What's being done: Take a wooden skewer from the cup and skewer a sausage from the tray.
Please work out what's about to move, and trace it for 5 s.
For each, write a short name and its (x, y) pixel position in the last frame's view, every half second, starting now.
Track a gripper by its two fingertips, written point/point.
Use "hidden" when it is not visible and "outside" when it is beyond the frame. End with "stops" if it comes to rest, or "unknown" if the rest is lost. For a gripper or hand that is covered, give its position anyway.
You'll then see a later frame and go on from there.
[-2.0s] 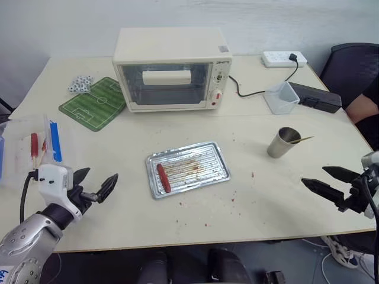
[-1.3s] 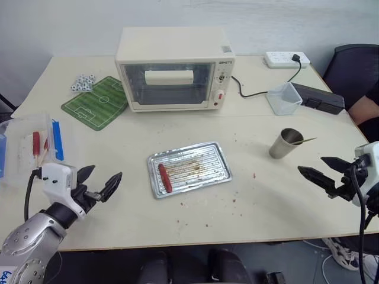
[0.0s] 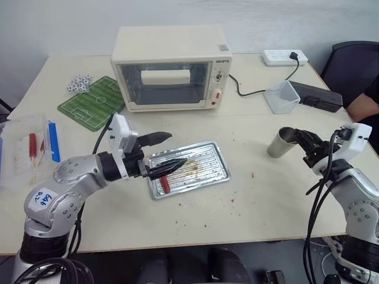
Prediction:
wooden skewer: (294, 141) (287, 130) (281, 93) (229, 113) (208, 116) (209, 112) (211, 109) (212, 103) (169, 108) (117, 129) (114, 132)
steel cup: (283, 142) (270, 140) (268, 140) (271, 140) (272, 140) (272, 140) (272, 140) (272, 140) (269, 139) (267, 138) (266, 138)
left gripper: (172, 135)/(187, 159) (178, 131)/(194, 157) (188, 130)/(202, 156) (194, 119)/(211, 147) (201, 111)/(217, 134) (197, 110)/(211, 127) (198, 116)/(205, 124) (199, 113)/(204, 117) (155, 120)/(159, 123) (104, 139)/(108, 143) (101, 142)/(104, 146)
right gripper: (294, 130)/(300, 130) (304, 114)/(306, 112) (300, 62)/(303, 59) (244, 82)/(246, 79) (222, 86)/(224, 83) (224, 82)/(226, 80) (226, 78)/(228, 75) (228, 78)/(229, 73) (223, 83)/(230, 80) (169, 161)/(181, 146) (149, 177)/(162, 160)

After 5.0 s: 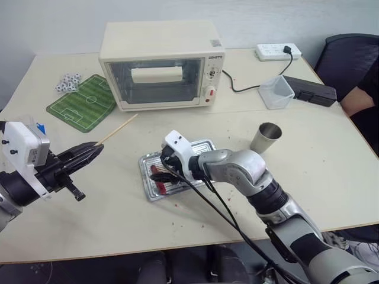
wooden skewer: (114, 132) (115, 128) (122, 132) (132, 141) (142, 149) (159, 176) (166, 170) stops
red sausage: (158, 180) (155, 181) (167, 179) (188, 174) (208, 169) (217, 164) stops
left gripper: (101, 142)/(104, 146) (102, 138)/(105, 142) (108, 141)/(111, 145) (117, 148)/(120, 152) (126, 154)/(129, 159) (139, 178)/(141, 184) (145, 173)/(147, 178) stops
right gripper: (149, 177)/(162, 160) (147, 178)/(157, 166) (158, 177)/(166, 168) (178, 173)/(183, 166) (198, 170)/(200, 164) (206, 167)/(207, 162) (204, 169)/(205, 163) stops

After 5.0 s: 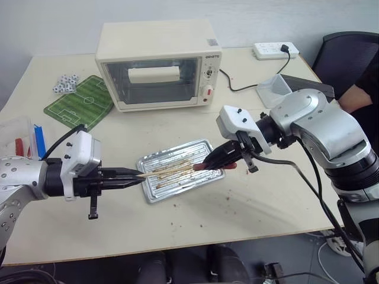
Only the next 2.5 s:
wooden skewer: (164, 172) (173, 172) (181, 170) (114, 138) hidden (14, 168)
red sausage: (215, 166) (213, 167) (215, 166) (135, 118) (24, 115) (18, 142)
left gripper: (143, 173)/(146, 179) (152, 172)/(154, 178) (160, 170)/(162, 176) (99, 152)/(103, 155) outside outside
right gripper: (203, 169)/(204, 163) (200, 170)/(201, 164) (200, 177)/(195, 162) (203, 132)/(205, 106) (199, 123)/(203, 96) (199, 121)/(202, 92)

